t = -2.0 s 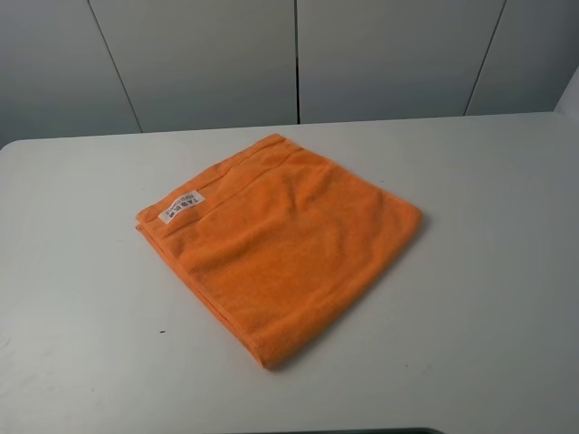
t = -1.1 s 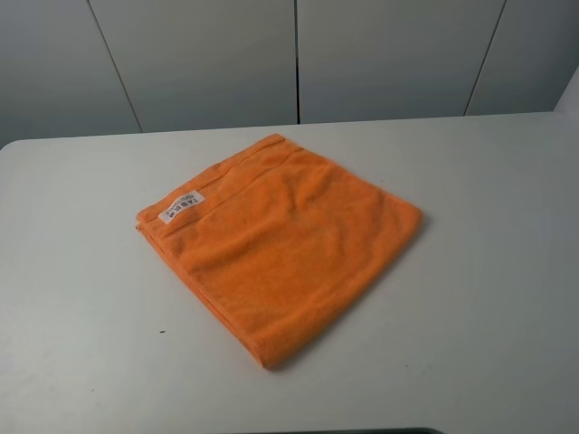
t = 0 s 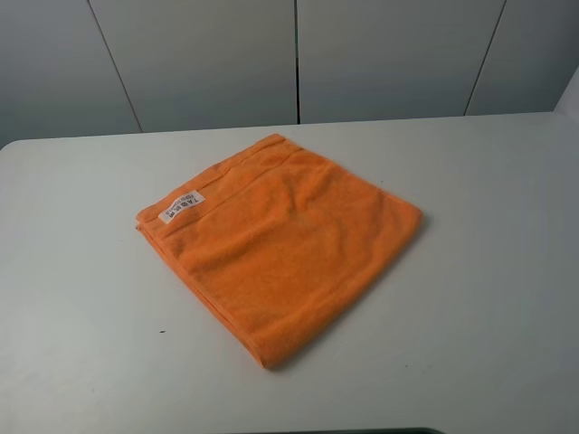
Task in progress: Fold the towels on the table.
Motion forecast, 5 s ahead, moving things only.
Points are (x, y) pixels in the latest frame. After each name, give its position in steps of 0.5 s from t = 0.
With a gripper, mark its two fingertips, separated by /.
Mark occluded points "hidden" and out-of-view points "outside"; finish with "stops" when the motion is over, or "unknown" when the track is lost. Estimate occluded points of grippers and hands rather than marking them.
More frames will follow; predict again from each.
left gripper: outside (31, 166)/(2, 165) (109, 208)/(74, 198) (148, 272)/(118, 268) (194, 297)/(161, 300) (228, 310)/(197, 319) (254, 329)/(224, 340) (289, 350)/(259, 359) (298, 367)/(268, 374) (309, 378)/(281, 385) (306, 368)/(279, 383)
right gripper: outside outside (483, 121)/(489, 210) (422, 180)/(435, 245) (425, 198)/(449, 255) (415, 200)/(439, 257) (410, 202)/(436, 258) (416, 201)/(443, 254) (414, 205)/(442, 256) stops

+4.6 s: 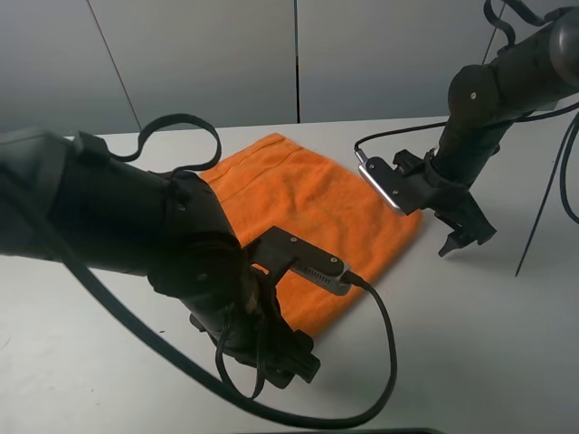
orange towel: (279, 242) (279, 242) (279, 242) (279, 242) (279, 242) (283, 239) (283, 236) (283, 227) (281, 219) (270, 208) (256, 194)
left gripper: (311, 379)/(283, 386) (305, 366)/(278, 382) (299, 352)/(273, 378) (293, 341)/(269, 375) (284, 337)/(266, 369) (263, 343)/(257, 350) (255, 336)/(249, 343) (223, 304)/(218, 311) (193, 273)/(187, 280) (161, 239)/(157, 247) (134, 207)/(131, 215)
right gripper: (413, 207)/(440, 256) (412, 209)/(439, 258) (411, 212)/(439, 260) (411, 213)/(439, 262) (410, 215)/(435, 258) (408, 225)/(414, 236) (405, 226)/(411, 236) (392, 234)/(396, 243) (379, 244)/(381, 253) (368, 234)/(370, 243) (354, 196)/(357, 204)

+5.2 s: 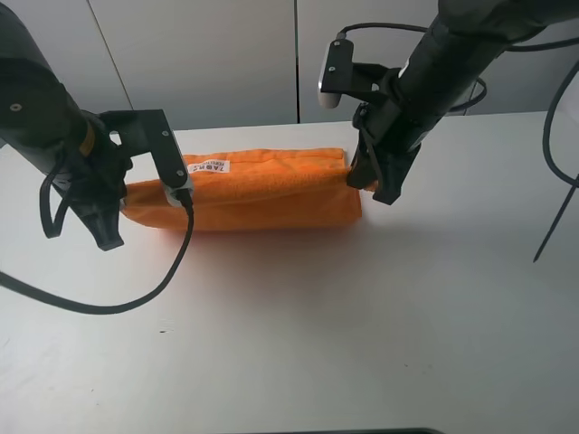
orange towel: (249, 190) (244, 182) (243, 183) (240, 175) (241, 178) (243, 177) (245, 176) (238, 176) (231, 175) stops
left gripper: (126, 195)/(122, 203) (134, 158)/(131, 165) (144, 154)/(140, 161) (150, 147)/(146, 154) (158, 152)/(154, 159) (166, 150)/(162, 157) (173, 152)/(169, 159) (169, 149)/(156, 165) (164, 148)/(144, 167) (163, 154)/(143, 165) (133, 158)/(125, 175)
right gripper: (347, 178)/(350, 186) (342, 152)/(344, 160) (336, 152)/(338, 159) (327, 141)/(330, 149) (325, 148)/(327, 155) (326, 150)/(329, 157) (330, 154)/(333, 161) (328, 143)/(334, 167) (328, 134)/(335, 163) (332, 137)/(339, 153) (332, 132)/(338, 141)

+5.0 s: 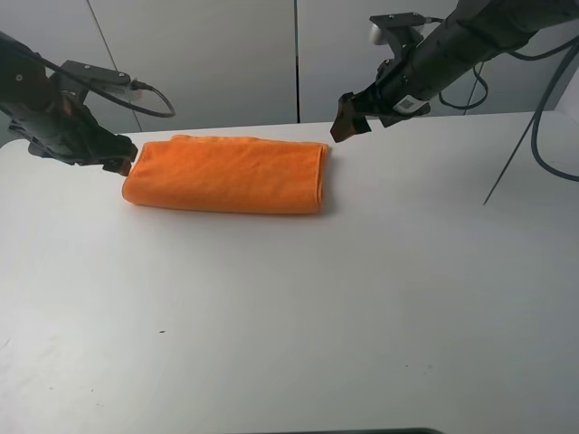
orange towel: (230, 175) (230, 175) (230, 175) (234, 176) (244, 177) (245, 179) (243, 180) (242, 181) (244, 181) (245, 181) (241, 183)
left gripper: (133, 158)/(125, 175) (124, 166)/(94, 159) (139, 177)/(112, 172) (149, 190)/(114, 188) (163, 203)/(123, 200) (162, 207)/(123, 203) (162, 209)/(123, 205) stops
right gripper: (332, 132)/(338, 141) (314, 137)/(363, 142) (310, 152)/(360, 159) (311, 154)/(361, 160) (314, 156)/(363, 160) (308, 169)/(356, 179) (283, 168)/(333, 176) (270, 167)/(321, 174) (280, 173)/(327, 174) (283, 180)/(329, 176) (283, 181)/(313, 178)

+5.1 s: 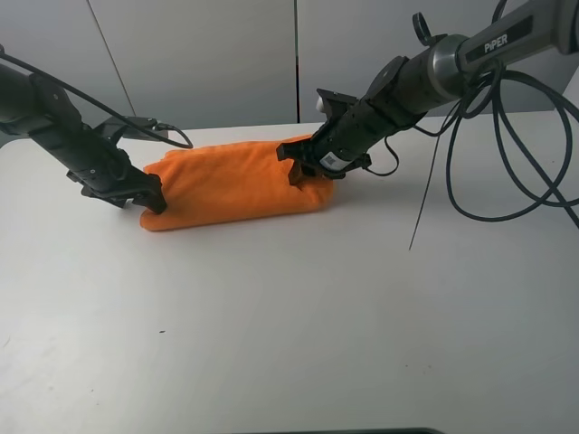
orange towel: (238, 184) (236, 192) (232, 199) (221, 194) (210, 189) (201, 189) (193, 191) (192, 193) (190, 195) stops
left gripper: (160, 213)/(122, 208) (165, 225)/(128, 216) (169, 235)/(133, 223) (160, 233)/(120, 223) (152, 231)/(107, 223) (149, 231)/(103, 222) (149, 231)/(103, 222) (149, 231)/(104, 221) (149, 231)/(105, 221) (149, 231)/(105, 221) (144, 212)/(97, 201)
right gripper: (292, 184)/(302, 178) (295, 190)/(304, 185) (294, 194)/(303, 190) (266, 181)/(275, 179) (238, 169)/(247, 169) (216, 171)/(225, 172) (197, 179)/(207, 181) (191, 185)/(201, 186) (185, 192)/(195, 193) (182, 199)/(192, 200) (182, 202)/(193, 202)

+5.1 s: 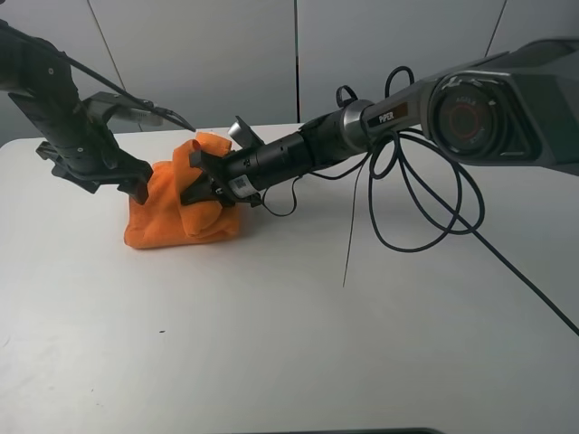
left gripper: (142, 203)/(93, 193) (90, 140)/(26, 133) outside outside outside outside outside outside outside outside outside
right gripper: (182, 202)/(193, 202) (182, 202)/(193, 202) (165, 187)/(198, 196) (147, 178)/(195, 187) (131, 175)/(184, 177) (158, 150)/(211, 150) (347, 66)/(394, 85) (460, 45)/(515, 71) outside outside outside

